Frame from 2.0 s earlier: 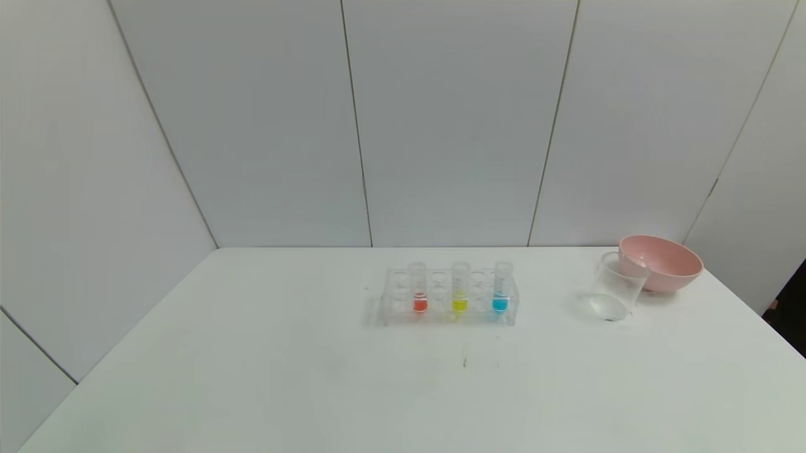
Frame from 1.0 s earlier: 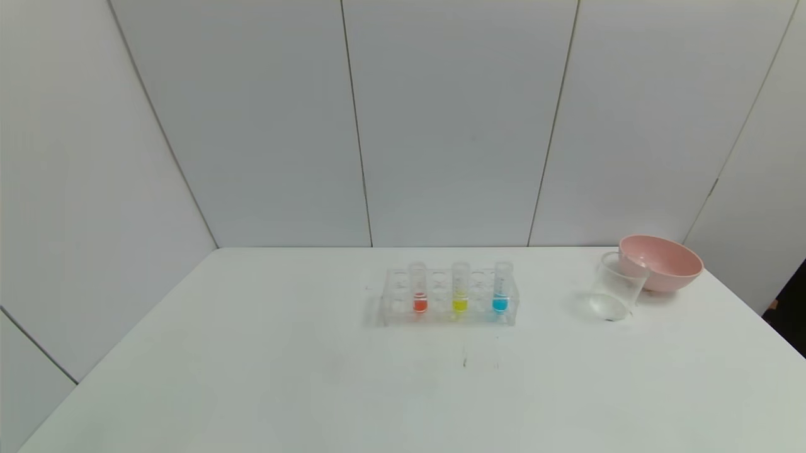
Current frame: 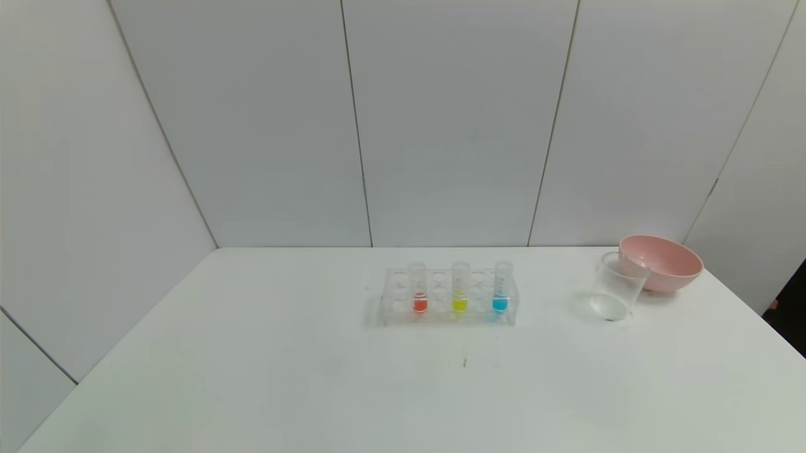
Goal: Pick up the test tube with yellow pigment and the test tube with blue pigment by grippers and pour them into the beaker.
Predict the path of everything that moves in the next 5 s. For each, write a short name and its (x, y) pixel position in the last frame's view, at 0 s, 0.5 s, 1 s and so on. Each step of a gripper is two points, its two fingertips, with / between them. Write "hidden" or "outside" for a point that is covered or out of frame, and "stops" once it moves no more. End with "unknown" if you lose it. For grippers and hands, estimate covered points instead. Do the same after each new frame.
robot's right gripper: outside (737, 296)/outside (627, 288)/(699, 284) (544, 303)/(616, 297) (462, 318)/(535, 312) (430, 327)/(497, 321) (428, 312)/(489, 305) (436, 291)/(492, 288) (435, 284)/(490, 281) (441, 277)/(493, 275) (441, 277)/(492, 276)

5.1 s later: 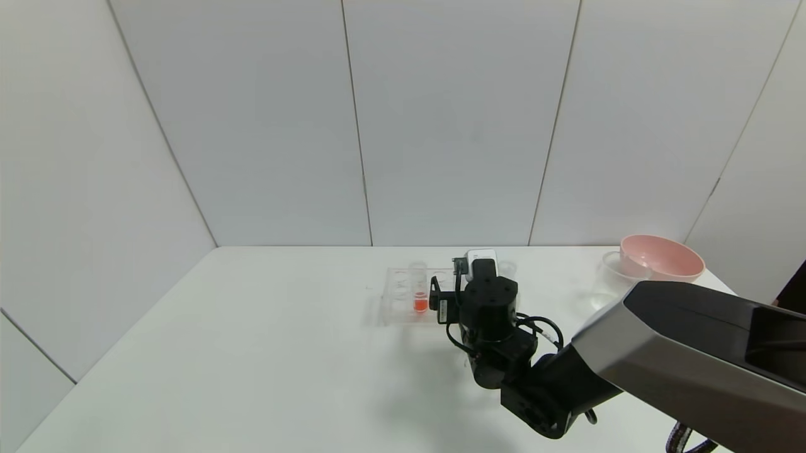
test tube with yellow pigment: (461, 291) (461, 291) (461, 291) hidden hidden hidden hidden (619, 265) (696, 251) (707, 235) (703, 233)
robot's right gripper: (441, 277)/(492, 275) (449, 281)/(480, 279) (457, 281)/(471, 280) (457, 273)/(471, 272) (459, 243)/(474, 242) (463, 236)/(479, 234) (503, 250)/(519, 246) (609, 263)/(622, 256) (686, 253)/(695, 243) (697, 227)/(703, 218) (689, 241)/(695, 231)

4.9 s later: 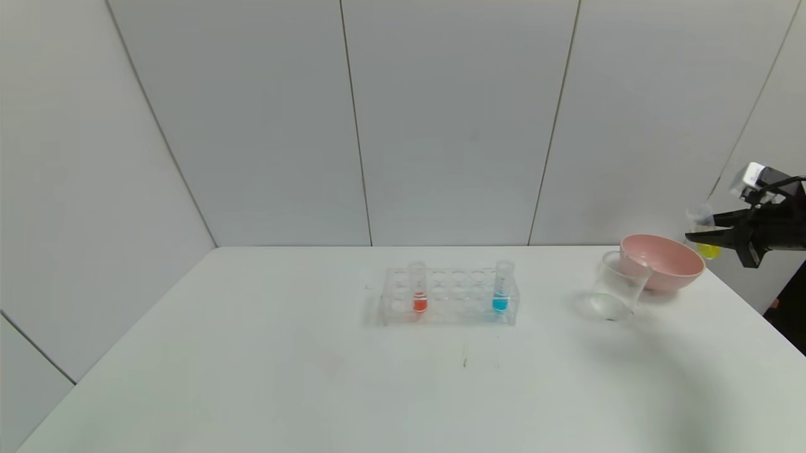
test tube with yellow pigment: (704, 233) (700, 235) (696, 237) (696, 238) (694, 242) (692, 244) (693, 242) (694, 240) (695, 238) (697, 235) (684, 234)
robot's right gripper: (692, 237)/(698, 226) (690, 244)/(694, 234) (684, 240)/(688, 229) (682, 241)/(686, 230) (681, 251)/(683, 238) (679, 254)/(681, 241) (683, 252)/(684, 238) (687, 253)/(687, 239) (686, 251)/(685, 237) (691, 249)/(689, 234) (680, 249)/(678, 234)

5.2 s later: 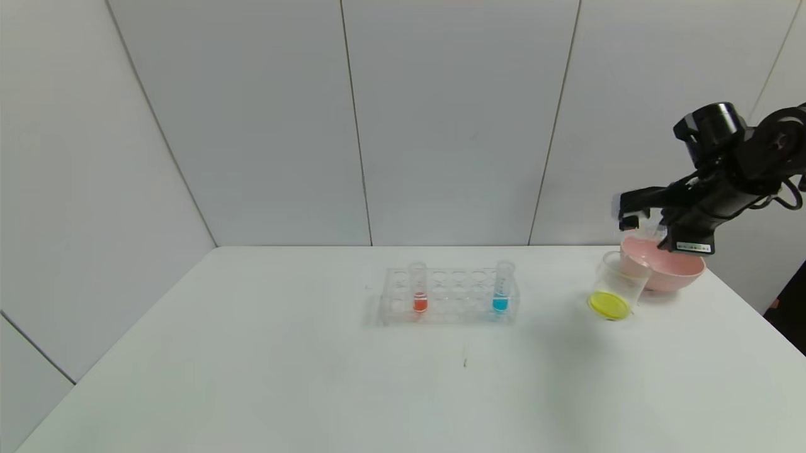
test tube with yellow pigment: (675, 234) (666, 187) (710, 196) (711, 213) (666, 218) (653, 226) (645, 234) (646, 244) (652, 255) (652, 257) hidden
robot's right gripper: (664, 246)/(664, 233) (642, 189)/(650, 181) (699, 196)/(707, 193) (699, 209)/(709, 206) (658, 214)/(668, 212) (632, 222)/(642, 220) (628, 229)/(637, 227) (623, 227)/(647, 222) (620, 221)/(653, 216) (597, 224)/(644, 222) (561, 260)/(621, 258)

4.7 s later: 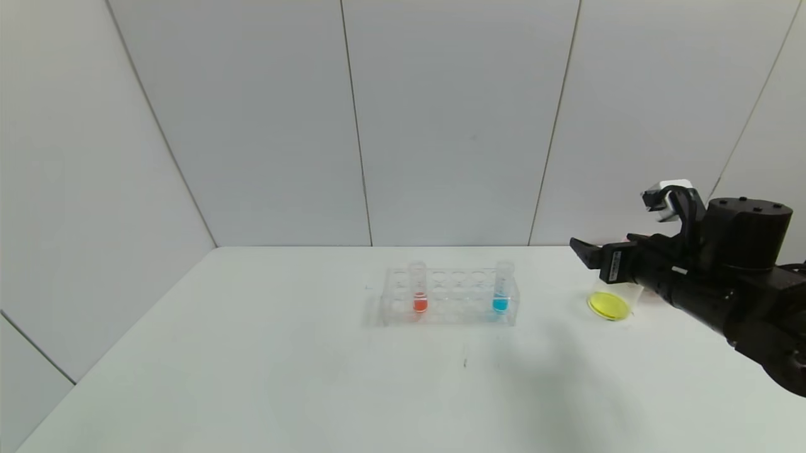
robot's right gripper: (579, 242)/(633, 238) (543, 274)/(606, 273) (513, 289)/(575, 289) (490, 296)/(547, 294) (480, 284)/(534, 283) (495, 279)/(527, 278) (506, 280)/(509, 280) (511, 266)/(514, 266) (512, 264)/(515, 264) (519, 257)/(522, 257) (519, 258)/(522, 258)

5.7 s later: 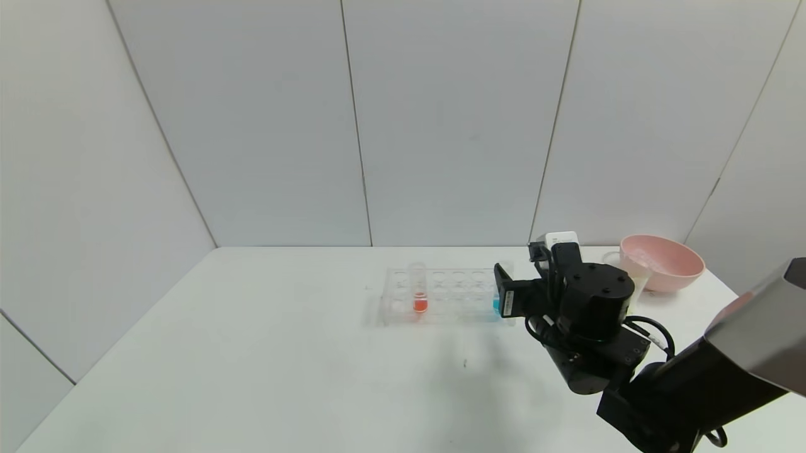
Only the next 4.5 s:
test tube with blue pigment: (501, 291) (501, 291) (501, 291) (501, 291) (501, 291) (502, 290) (505, 287) (514, 275) (523, 263) (560, 272)
robot's right gripper: (500, 266)/(537, 264) (493, 277)/(540, 274) (485, 281)/(535, 279) (477, 271)/(527, 269) (480, 271)/(527, 268) (497, 271)/(511, 270) (499, 268)/(513, 267) (506, 246)/(521, 244) (513, 230)/(529, 229) (539, 247)/(554, 243)

